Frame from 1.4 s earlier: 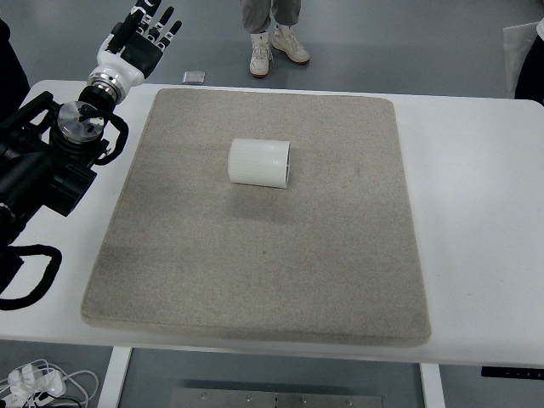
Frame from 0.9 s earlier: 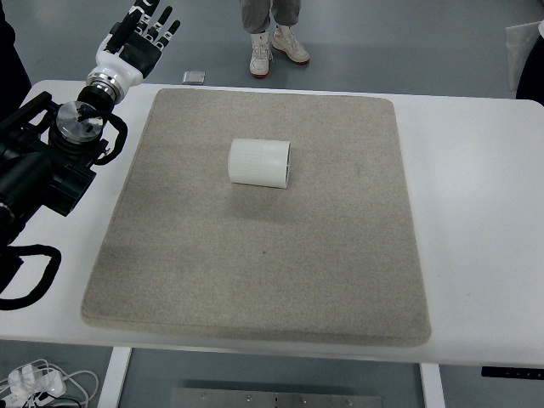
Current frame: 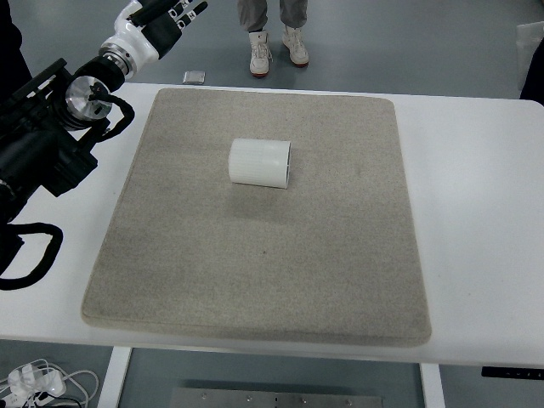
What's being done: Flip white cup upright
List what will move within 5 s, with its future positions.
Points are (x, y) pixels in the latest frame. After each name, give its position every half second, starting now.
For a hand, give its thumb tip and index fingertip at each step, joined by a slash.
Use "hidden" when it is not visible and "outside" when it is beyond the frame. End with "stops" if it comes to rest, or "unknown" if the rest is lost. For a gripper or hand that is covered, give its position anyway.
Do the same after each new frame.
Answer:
white cup: (259, 163) (259, 163) (259, 163) (259, 163) (259, 163) (257, 164) (255, 165) (263, 153) (271, 119) (259, 89) (235, 83)
left black and white robot hand: (174, 0)/(178, 0) (264, 39)/(262, 2) (273, 123)/(296, 72) (269, 166)/(306, 114) (262, 180)/(301, 133) (259, 187)/(297, 145) (258, 189)/(294, 152) (269, 177)/(302, 136) (281, 138)/(304, 91) (266, 99)/(277, 48) (241, 90)/(241, 36)
human hand on the right: outside outside outside outside outside outside outside (442, 40)/(460, 61) (459, 57)/(482, 88) (440, 58)/(454, 68) (439, 66)/(448, 60)

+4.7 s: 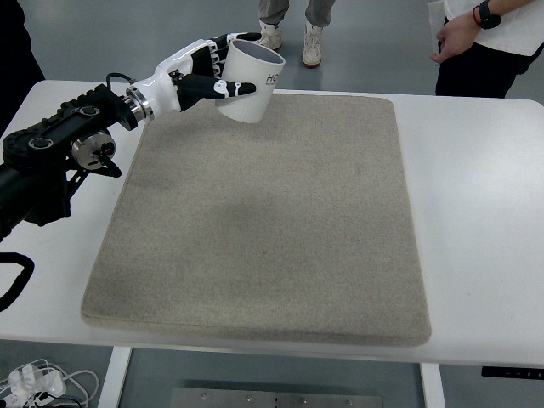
white cup: (249, 81) (226, 84) (225, 112) (238, 135) (241, 140) (249, 141) (252, 147) stops
left black and white robot hand: (255, 88)/(261, 36) (231, 91)/(228, 37) (232, 118)/(227, 69) (247, 142)/(241, 94) (251, 147)/(245, 100) (256, 146)/(249, 95) (252, 128)/(244, 74) (227, 73)/(210, 26) (185, 18)/(157, 0) (157, 12)/(137, 0) (151, 27)/(148, 6)
human hand on the right: (432, 58)/(441, 51) (444, 72)/(453, 67) (444, 75)/(453, 71) (448, 76)/(458, 73) (450, 80)/(458, 74) (443, 43)/(450, 43) outside outside outside outside outside

